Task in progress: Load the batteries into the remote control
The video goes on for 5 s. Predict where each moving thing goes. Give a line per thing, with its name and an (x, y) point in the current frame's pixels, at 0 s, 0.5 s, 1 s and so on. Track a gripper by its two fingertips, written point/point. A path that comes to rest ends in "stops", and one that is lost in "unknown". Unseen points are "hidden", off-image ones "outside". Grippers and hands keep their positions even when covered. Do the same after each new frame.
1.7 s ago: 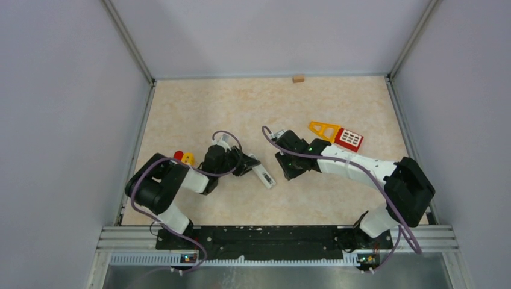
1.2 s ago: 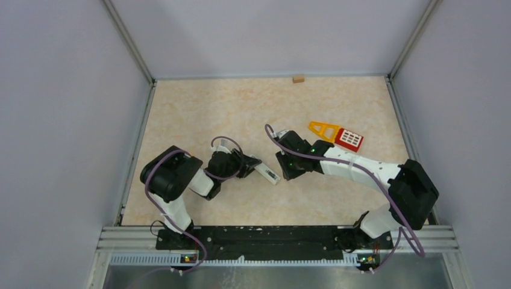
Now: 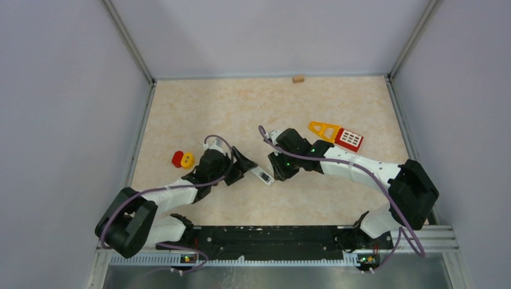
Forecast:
robot's left gripper: (244, 174)/(256, 164) (257, 168)/(263, 165) (263, 170)/(265, 169) (261, 159)/(261, 159) (258, 146)/(258, 146) (258, 145)/(258, 145) (258, 148)/(257, 143) (246, 163)/(254, 153) (244, 172)/(251, 165) stops
robot's right gripper: (276, 177)/(280, 174) (270, 179)/(274, 176) (267, 179)/(271, 176) (263, 177)/(279, 170) (262, 157)/(273, 163) (262, 149)/(266, 152) (263, 150)/(263, 150) (275, 172)/(275, 172) (269, 174)/(269, 175) stops

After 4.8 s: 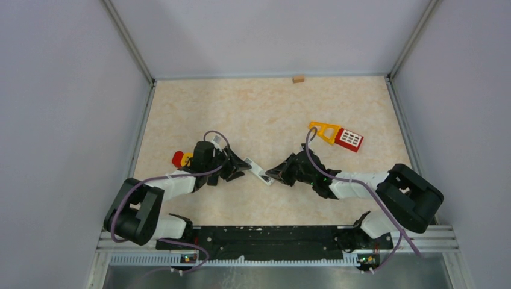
robot's right gripper: (267, 173)/(267, 173) (267, 173)/(267, 173) (267, 172)/(267, 172) (267, 172)/(267, 173) (269, 177)/(270, 178) (268, 176)/(272, 181) (270, 178)/(276, 184) (269, 177)/(274, 183) (270, 179)/(272, 181) (266, 178)/(269, 180) (263, 177)/(267, 181)

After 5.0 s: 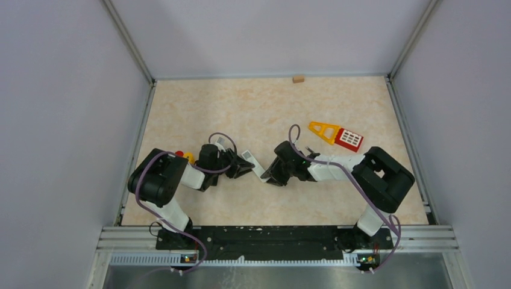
robot's left gripper: (252, 170)/(254, 167) (251, 169)/(254, 166) (246, 166)/(254, 157) (235, 149)/(247, 141) (234, 150)/(246, 144) (236, 152)/(244, 149) (236, 153)/(243, 150) (237, 154)/(242, 151) (238, 154)/(242, 151) (234, 151)/(242, 146) (231, 144)/(240, 139)
robot's right gripper: (263, 177)/(267, 181) (258, 172)/(268, 181) (258, 163)/(268, 171) (264, 165)/(274, 171) (267, 167)/(272, 170) (265, 168)/(268, 170) (264, 169)/(265, 170) (264, 170)/(265, 171) (263, 170)/(264, 171) (266, 165)/(268, 168) (268, 165)/(273, 169)

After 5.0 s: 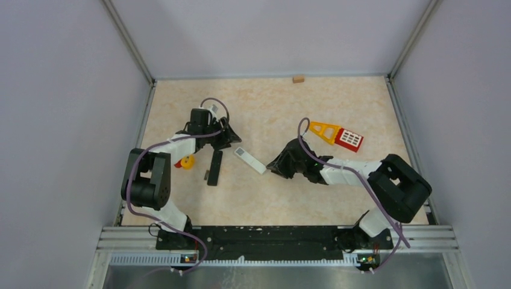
white remote control: (251, 160) (251, 160) (251, 160) (251, 160) (251, 160) (251, 160) hidden hidden (287, 137) stops
black remote control: (215, 168) (215, 168) (215, 168) (215, 168) (215, 168) (215, 168) (215, 168) (215, 168) (215, 168) (227, 167) (243, 161)
robot's left gripper: (232, 145)/(241, 140) (236, 151)/(242, 147) (236, 152)/(240, 150) (233, 149)/(241, 144) (210, 139)/(228, 131) (201, 163)/(220, 154) (204, 163)/(223, 154) (210, 167)/(229, 160) (212, 161)/(228, 158) (219, 159)/(228, 158) (243, 149)/(250, 147)
robot's right gripper: (268, 166)/(271, 169) (263, 170)/(265, 172) (264, 172)/(265, 172) (264, 168)/(268, 171) (257, 159)/(274, 154) (254, 170)/(263, 161) (270, 155)/(277, 152) (286, 144)/(294, 143) (280, 146)/(297, 143) (278, 142)/(296, 141) (257, 163)/(268, 162)

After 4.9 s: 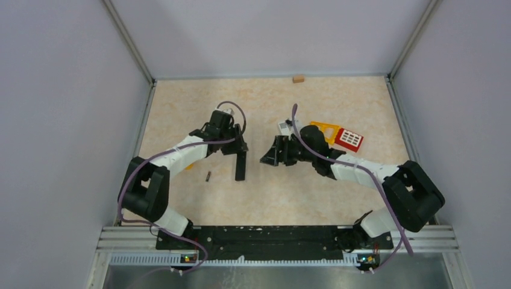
black remote control: (241, 163) (256, 147) (257, 138) (249, 133) (250, 139) (247, 139) (243, 130) (210, 134) hidden hidden hidden
robot's left gripper: (239, 151)/(247, 149) (257, 133)/(262, 131) (260, 126)/(266, 122) (243, 131)/(253, 128) (243, 134)/(250, 132) (250, 134)/(250, 134) (244, 122)/(245, 121) (205, 128)/(206, 127) (153, 131)/(154, 130) (143, 136)/(144, 134) (144, 136)/(145, 134)
robot's right gripper: (260, 160)/(272, 159) (252, 158)/(258, 156) (252, 152)/(253, 151) (244, 146)/(251, 144) (249, 152)/(256, 148) (244, 156)/(259, 148) (260, 136)/(274, 138) (245, 158)/(255, 158) (206, 169)/(219, 166) (203, 179)/(213, 175) (211, 175)/(214, 174)

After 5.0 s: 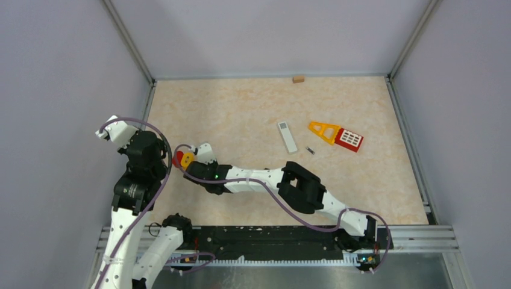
black remote control: hidden hidden (223, 129) (238, 128) (243, 128) (243, 125) stops
small dark battery: hidden hidden (263, 133) (252, 135) stops
robot's left gripper: (144, 136)/(145, 134) (155, 133)/(157, 131) (221, 122)/(222, 122) (241, 121)/(242, 121) (244, 121)/(244, 121) (243, 118)/(243, 117) (243, 116)/(243, 116) (243, 116)/(243, 116) (242, 116)/(243, 116) stops
robot's right gripper: (211, 175)/(214, 174) (229, 172)/(230, 172) (263, 135)/(264, 134) (252, 134)/(252, 134) (251, 135)/(251, 135) (252, 134)/(252, 134) (252, 134)/(253, 133) (251, 136)/(255, 134) (248, 133)/(262, 124) (251, 129)/(265, 137) (251, 122)/(257, 133)

